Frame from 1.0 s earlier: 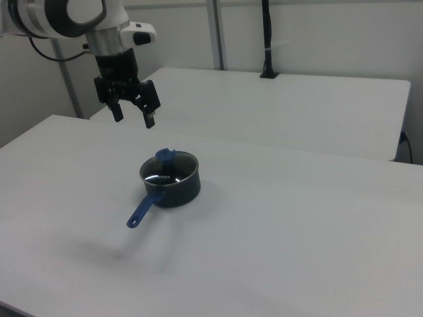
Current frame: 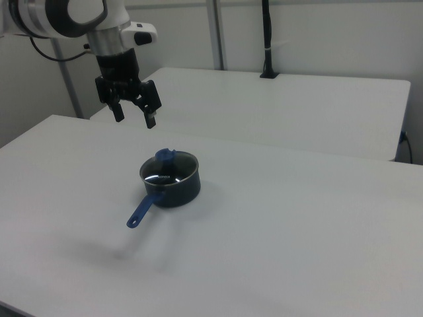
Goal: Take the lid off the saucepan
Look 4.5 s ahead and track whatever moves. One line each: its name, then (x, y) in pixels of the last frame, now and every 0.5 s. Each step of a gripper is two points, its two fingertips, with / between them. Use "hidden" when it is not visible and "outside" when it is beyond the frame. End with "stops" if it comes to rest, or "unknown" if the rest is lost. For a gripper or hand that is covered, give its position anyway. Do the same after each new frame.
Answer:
glass lid with blue knob: (169, 167) (169, 167) (169, 167) (168, 166) (170, 173) (179, 202) (189, 231) (197, 255) (197, 259) (198, 260)
black robot gripper: (120, 121)/(151, 127) (141, 135)/(168, 142) (153, 145)/(176, 151) (155, 149)/(173, 155) (159, 160)/(174, 165) (167, 189)/(186, 194) (176, 217)/(198, 224) (181, 236)/(208, 243) (177, 214)/(211, 224) (137, 142)/(164, 154)

